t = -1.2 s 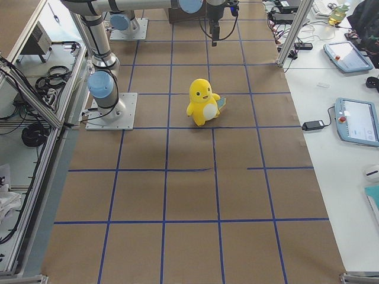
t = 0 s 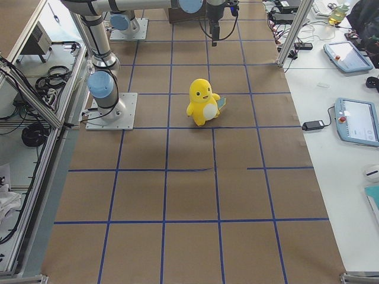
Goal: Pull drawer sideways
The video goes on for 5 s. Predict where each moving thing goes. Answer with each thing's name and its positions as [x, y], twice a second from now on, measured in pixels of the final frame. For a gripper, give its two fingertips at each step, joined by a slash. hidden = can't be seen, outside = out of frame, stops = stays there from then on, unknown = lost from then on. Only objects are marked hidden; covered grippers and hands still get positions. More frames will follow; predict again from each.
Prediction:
robot's left gripper: outside outside/[205, 4] outside/[202, 8] outside/[201, 7] outside/[199, 9] outside/[198, 10] outside/[198, 5] outside/[195, 4] stops

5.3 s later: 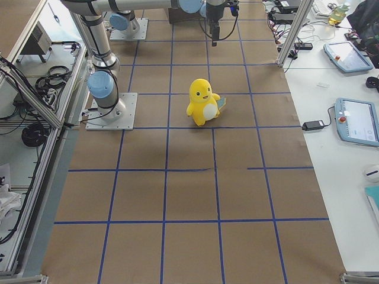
robot's left gripper: outside/[194, 3] outside/[195, 2] outside/[195, 2] outside/[195, 2] outside/[195, 1] outside/[195, 0] outside outside outside/[197, 1] outside/[197, 2] [200, 1]/[199, 4]

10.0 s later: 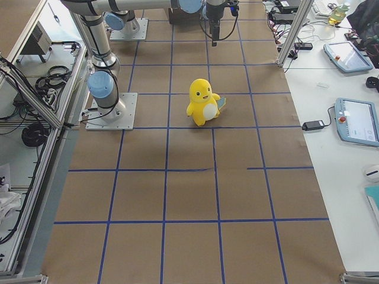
robot's left gripper: [202, 3]/[201, 8] [202, 3]/[200, 9] [202, 2]/[201, 8] [202, 3]/[201, 7] [202, 3]/[202, 6] [203, 3]/[202, 7] [203, 5]/[202, 8] [203, 5]/[202, 10] [204, 1]/[201, 12] outside/[204, 12] outside/[209, 9]

